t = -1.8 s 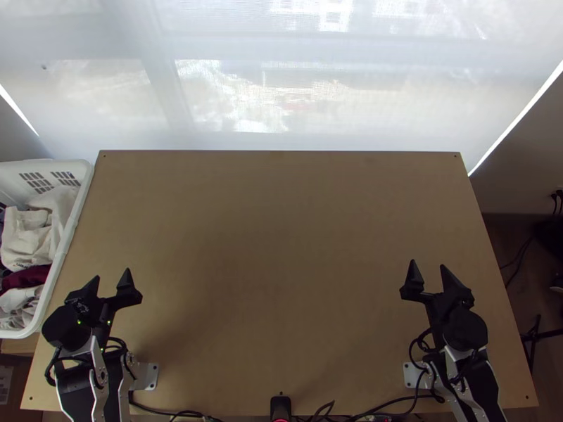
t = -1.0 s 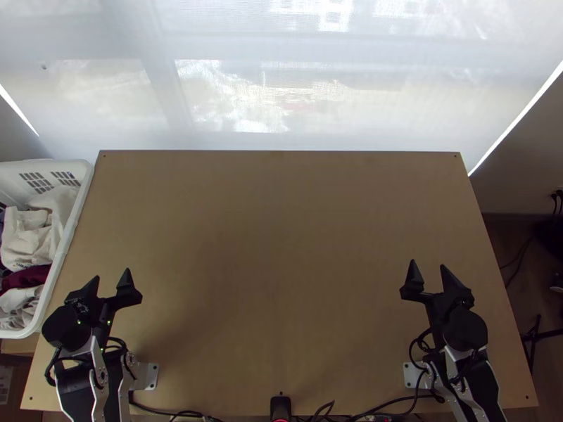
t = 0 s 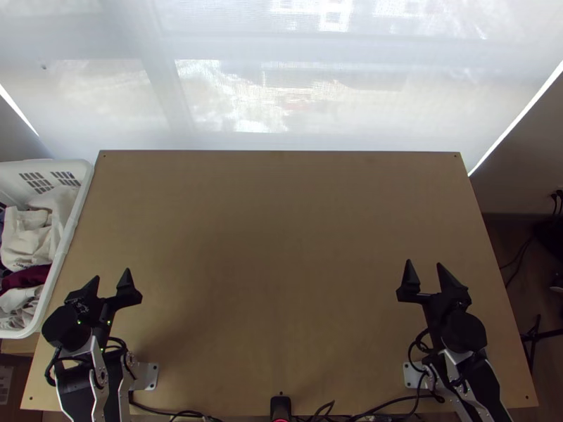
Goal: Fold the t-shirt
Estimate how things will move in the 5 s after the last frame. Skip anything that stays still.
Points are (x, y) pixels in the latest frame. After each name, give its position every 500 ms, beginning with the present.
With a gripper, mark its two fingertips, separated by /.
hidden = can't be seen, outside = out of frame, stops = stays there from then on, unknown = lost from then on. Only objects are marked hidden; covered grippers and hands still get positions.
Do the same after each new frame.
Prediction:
maroon t-shirt: (25, 278) (25, 278) (25, 278) (25, 278) (25, 278) (25, 278) (25, 278) (25, 278) (23, 267) (40, 244) (132, 218)
robot's left gripper: (100, 277)/(132, 270) (100, 277)/(132, 270) (100, 277)/(132, 270) (89, 272)/(124, 266) (40, 256)/(70, 234) outside/(18, 233) (7, 274)/(33, 256) (24, 279)/(32, 273) (14, 255)/(14, 255) outside (40, 102)/(40, 102)
robot's right gripper: (405, 260)/(437, 262) (422, 246)/(464, 243) (445, 225)/(493, 226) (437, 225)/(485, 223) (423, 221)/(469, 217) (424, 220)/(469, 211) (423, 226)/(466, 213) (421, 231)/(463, 218) (421, 230)/(464, 217) stops

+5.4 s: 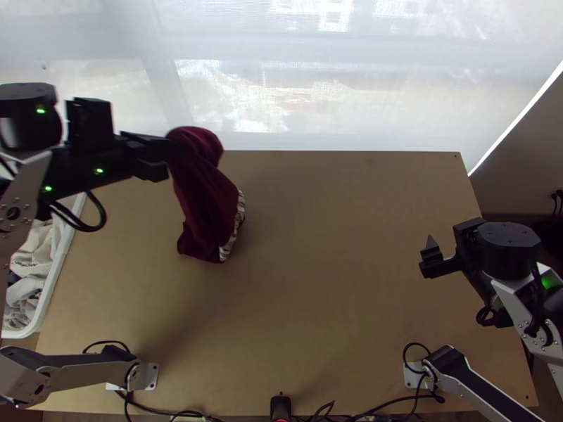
maroon t-shirt: (207, 198) (255, 248) (290, 278) (290, 281) (290, 281) (290, 281) (290, 281) (290, 281) (290, 281) (292, 277) (304, 260)
robot's left gripper: (184, 144)/(184, 144) (328, 250)/(328, 250) (373, 289)/(385, 313) (304, 227)/(323, 257) (168, 203)/(197, 219) (122, 246)/(153, 253) (124, 267)/(154, 271) (128, 274)/(158, 278) (132, 273)/(161, 279) (140, 267)/(168, 274) (162, 249)/(188, 259)
robot's right gripper: (424, 236)/(469, 220) (430, 240)/(474, 223) (435, 245)/(479, 228) (413, 241)/(452, 219) (328, 251)/(351, 217) (258, 266)/(273, 231) (230, 279)/(240, 247) (225, 278)/(233, 253) (232, 259)/(232, 258) (257, 216)/(257, 215) (322, 166)/(322, 166)

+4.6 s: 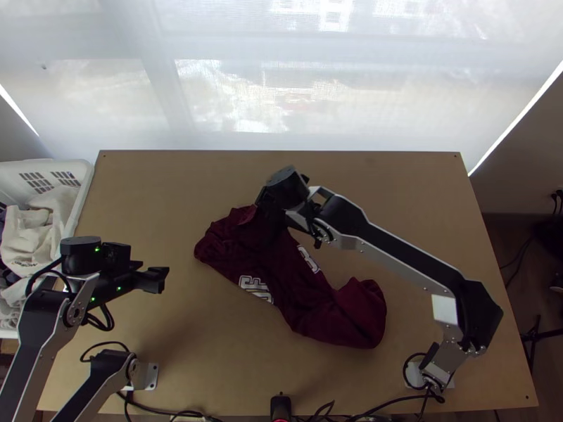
maroon t-shirt: (292, 276) (307, 256) (320, 240) (324, 240) (323, 238) (308, 223) (252, 193) (172, 180) (135, 188) (196, 176) (265, 195)
robot's left gripper: (143, 264)/(170, 271) (170, 246)/(195, 256) (198, 238)/(220, 252) (214, 236)/(231, 249) (218, 239)/(218, 239) (194, 191)/(194, 191) (117, 123)/(117, 123) outside outside (61, 29)/(61, 29) (243, 65)/(243, 65)
robot's right gripper: (267, 205)/(267, 205) (338, 159)/(338, 159) (401, 151)/(401, 151) (405, 160)/(405, 160) (410, 160)/(411, 160) (399, 154)/(399, 154) (360, 140)/(360, 140) (302, 101)/(302, 101) (240, 90)/(240, 90) (306, 105)/(306, 105) (387, 150)/(387, 150)

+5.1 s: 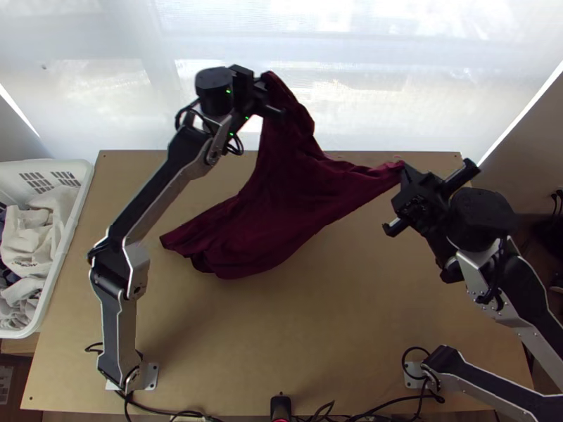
maroon t-shirt: (278, 200) (291, 225) (294, 231) (294, 231) (294, 231) (295, 230) (296, 226) (296, 220) (299, 210) (301, 200) (297, 205)
robot's left gripper: (269, 78)/(269, 78) (321, 140)/(339, 154) (254, 198)/(275, 219) (231, 275)/(245, 299) (219, 279)/(233, 299) (227, 262)/(241, 280) (233, 257)/(233, 257) (218, 222)/(218, 222) (193, 200)/(193, 200) (142, 147)/(142, 147) (83, 136)/(83, 136)
robot's right gripper: (399, 160)/(399, 160) (433, 208)/(433, 208) (431, 215)/(431, 215) (425, 214)/(425, 214) (425, 214)/(425, 214) (426, 214)/(426, 214) (427, 215)/(427, 215) (434, 194)/(434, 194) (452, 165)/(452, 165) (495, 119)/(495, 119) outside

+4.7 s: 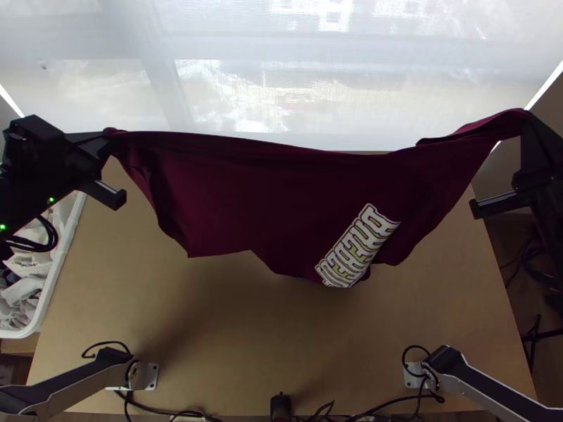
maroon t-shirt: (304, 200) (292, 207) (280, 215) (292, 246) (318, 262) (302, 248) (289, 246) (281, 236) (273, 222) (268, 215) (267, 214)
robot's left gripper: (119, 135)/(119, 135) (57, 139)/(57, 139) (13, 153)/(13, 153) (35, 194)/(35, 194) (145, 194)/(145, 194) (190, 167)/(190, 167) (202, 169)/(202, 169) (189, 163)/(189, 163) (183, 152)/(183, 152) (184, 144)/(184, 144) (181, 141)/(181, 141)
robot's right gripper: (521, 105)/(521, 105) outside outside outside (555, 157)/(556, 157) (428, 123)/(428, 123) (369, 124)/(369, 124) (357, 122)/(357, 122) (346, 115)/(346, 115) (343, 113)/(343, 113) (349, 117)/(349, 117)

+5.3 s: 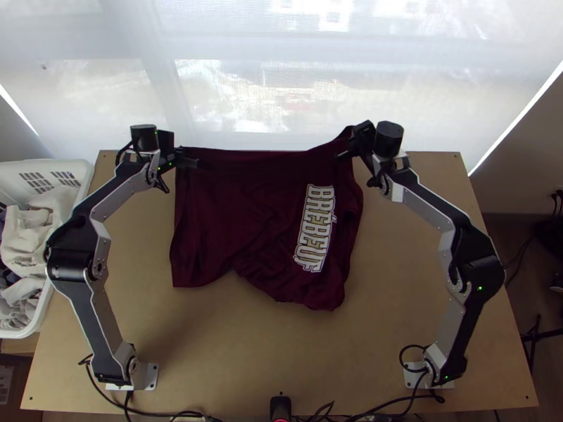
maroon t-shirt: (267, 217) (267, 224) (267, 233) stops
robot's left gripper: (184, 149)/(184, 149) (177, 164)/(177, 164) (174, 180)/(174, 180) (178, 200)/(178, 200) (170, 217)/(189, 221) (169, 251)/(191, 257) (189, 260)/(209, 266) (196, 265)/(196, 265) (172, 245)/(172, 245) (154, 233)/(154, 233) (152, 236)/(152, 236)
robot's right gripper: (351, 125)/(351, 125) (358, 142)/(358, 142) (356, 165)/(356, 165) (352, 193)/(352, 193) (342, 214)/(368, 197) (352, 220)/(382, 200) (357, 229)/(387, 210) (357, 236)/(387, 215) (334, 295)/(353, 263) (314, 330)/(322, 294) (306, 328)/(312, 298)

